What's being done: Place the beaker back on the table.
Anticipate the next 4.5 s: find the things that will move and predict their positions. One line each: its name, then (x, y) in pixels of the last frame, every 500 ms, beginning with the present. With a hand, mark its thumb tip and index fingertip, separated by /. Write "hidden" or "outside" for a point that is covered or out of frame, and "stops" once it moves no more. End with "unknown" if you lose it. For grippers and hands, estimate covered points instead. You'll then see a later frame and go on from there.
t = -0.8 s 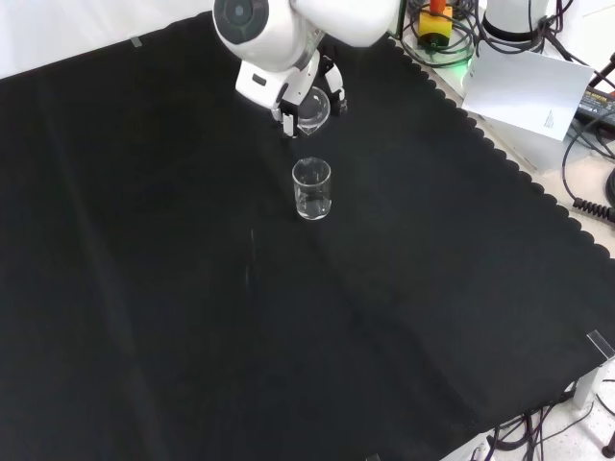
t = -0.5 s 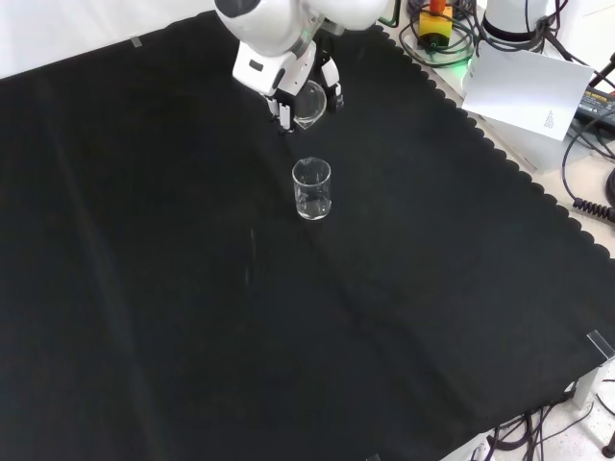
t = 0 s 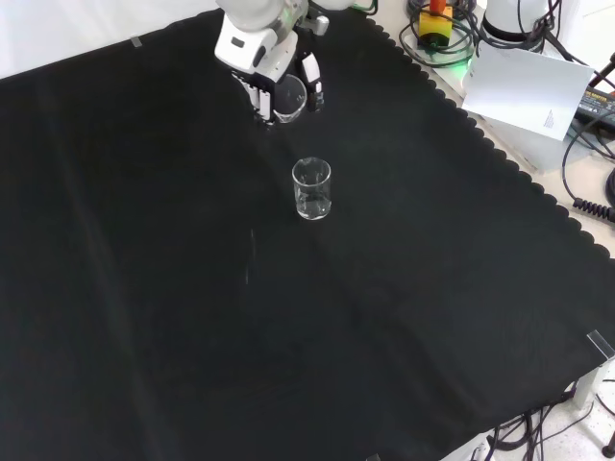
clear glass beaker: (287, 98) (259, 99) (248, 114) (236, 129) (233, 143) (231, 149) (231, 155) (232, 160) stops
five-fingered robot hand: (317, 107)/(268, 124) (289, 108)/(240, 118) (276, 120)/(229, 129) (263, 133)/(216, 141) (260, 146)/(213, 154) (258, 151)/(211, 161) (258, 155)/(210, 166) (259, 156)/(209, 169) (260, 149)/(203, 166) (260, 145)/(199, 164)

